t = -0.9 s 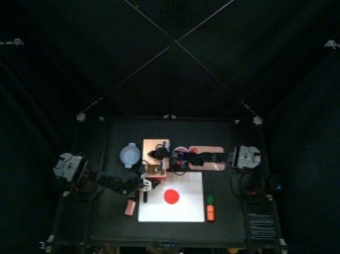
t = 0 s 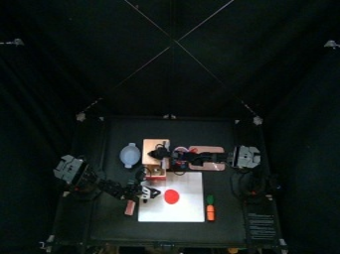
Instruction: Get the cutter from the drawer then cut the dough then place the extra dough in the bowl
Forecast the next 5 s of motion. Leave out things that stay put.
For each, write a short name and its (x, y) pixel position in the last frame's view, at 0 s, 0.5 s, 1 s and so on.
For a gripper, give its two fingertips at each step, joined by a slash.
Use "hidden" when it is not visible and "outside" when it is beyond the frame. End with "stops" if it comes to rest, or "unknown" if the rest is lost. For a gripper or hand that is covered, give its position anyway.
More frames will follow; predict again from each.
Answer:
left gripper: (160, 193)/(160, 191) (158, 195)/(157, 191) (155, 196)/(154, 189) (150, 191)/(150, 183) (146, 186)/(146, 177) (144, 185)/(144, 175) stops
right gripper: (148, 153)/(148, 155) (148, 153)/(148, 155) (149, 154)/(149, 156) (151, 160)/(151, 162) (153, 165)/(153, 168) (154, 168)/(154, 171) (155, 169)/(155, 172) (155, 169)/(155, 173) (155, 170)/(155, 172) (155, 169)/(155, 171) (154, 167)/(154, 169)

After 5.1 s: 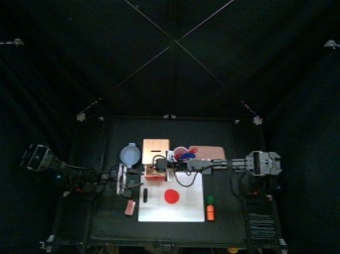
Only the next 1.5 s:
metal dough cutter: (154, 169) (170, 170) (189, 183) (191, 184)
right gripper: (154, 167)/(154, 169) (171, 169)/(171, 171) (190, 181)/(191, 183) (192, 182)/(192, 184)

